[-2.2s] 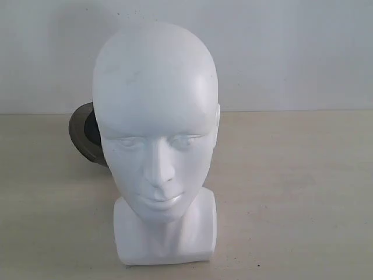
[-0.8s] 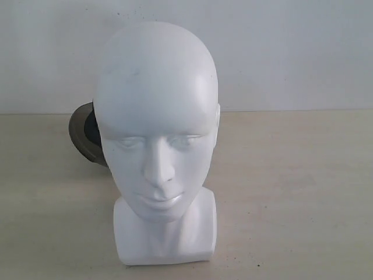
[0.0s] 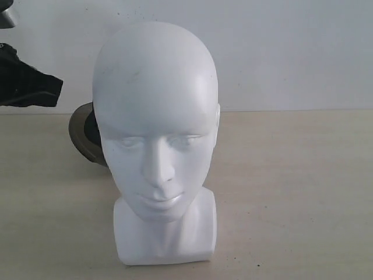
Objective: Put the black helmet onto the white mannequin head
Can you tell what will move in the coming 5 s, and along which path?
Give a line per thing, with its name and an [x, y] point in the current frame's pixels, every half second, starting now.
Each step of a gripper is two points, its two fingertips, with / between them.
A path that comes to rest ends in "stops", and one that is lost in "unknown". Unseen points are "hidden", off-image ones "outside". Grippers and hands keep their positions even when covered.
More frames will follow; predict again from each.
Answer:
black helmet with tinted visor: [134, 132] [134, 132] [134, 132] [134, 132] [134, 132] [117, 140] [100, 148] [70, 165] [42, 186] [23, 199] [9, 200]
black robot gripper: [62, 82]/[57, 105] [71, 99]/[64, 117] [78, 102]/[68, 121] [84, 106]/[72, 125] [91, 109]/[77, 129] [70, 114]/[57, 137] [50, 119]/[36, 145] outside outside outside outside

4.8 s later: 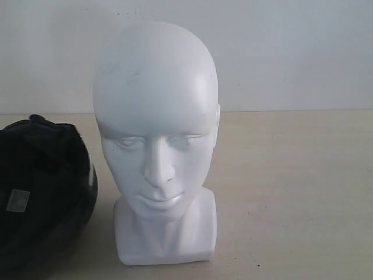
black helmet with tinted visor: [12, 199] [6, 200] [3, 201] [18, 199] [22, 197] [27, 198] [20, 199] [11, 195] [8, 198] [6, 197] [5, 195]
black robot gripper: outside outside [47, 174]/[44, 191] [61, 180]/[58, 202] [79, 189]/[75, 209] [88, 201]/[83, 216] [100, 216]/[95, 231] [98, 227]/[92, 240] [83, 220]/[79, 232] [68, 220]/[59, 237] [58, 218]/[50, 239]

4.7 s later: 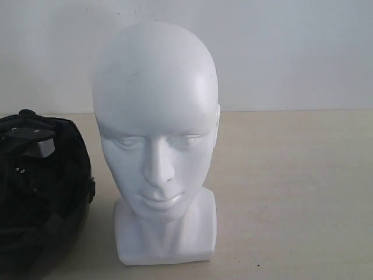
black helmet with tinted visor: [6, 195] [5, 194] [4, 194] [5, 193] [6, 192] [6, 192] [5, 192] [4, 191] [3, 190] [5, 143] [0, 55]
black robot gripper: [61, 222]/[50, 243] [56, 216]/[50, 236] [51, 210]/[50, 230] [50, 207]/[50, 227] [61, 199]/[58, 217] [79, 186]/[72, 202] [84, 184]/[78, 200] [80, 180]/[73, 199] [75, 177]/[69, 198] [50, 129]/[47, 153] outside

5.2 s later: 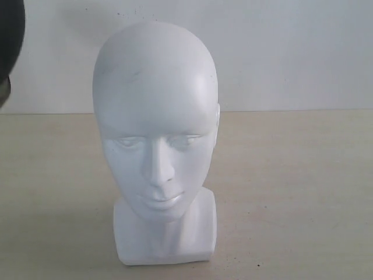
black helmet with tinted visor: [0, 17] hidden hidden [0, 0] [23, 0] [54, 0] [89, 0] [129, 0] [170, 0] [209, 1] [200, 7]

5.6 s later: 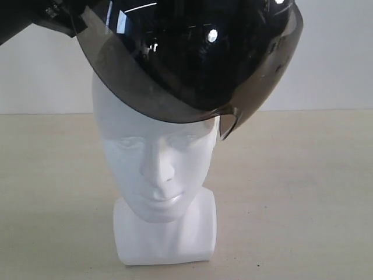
black helmet with tinted visor: [189, 15] [175, 26] [168, 34] [162, 45] [159, 61] [155, 72] [155, 85] [161, 99] [164, 101] [170, 104] [170, 104]
black robot gripper: [96, 0]/[99, 12] [87, 0]/[87, 23] [84, 7]/[86, 29] [79, 15]/[86, 43] [79, 32]/[89, 70] [71, 53]/[90, 92] [74, 76]/[94, 111] [86, 100]/[98, 129] [89, 112]/[96, 137] [43, 190]/[43, 200] [27, 143]/[29, 153]

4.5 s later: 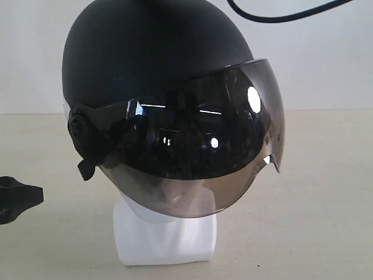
black helmet with tinted visor: [170, 104] [170, 104] [169, 104] [169, 104] [169, 105] [167, 105] [166, 106] [165, 107] [162, 107] [159, 107] [157, 106]
black robot gripper: [43, 190]/[43, 200] [27, 143]/[29, 153] [35, 130]/[37, 142] [54, 122]/[55, 135] [81, 123]/[81, 138] [79, 115]/[79, 129] [82, 113]/[82, 129] [85, 110]/[85, 129] [90, 105]/[90, 124] [95, 100]/[95, 119] [98, 106]/[98, 124]

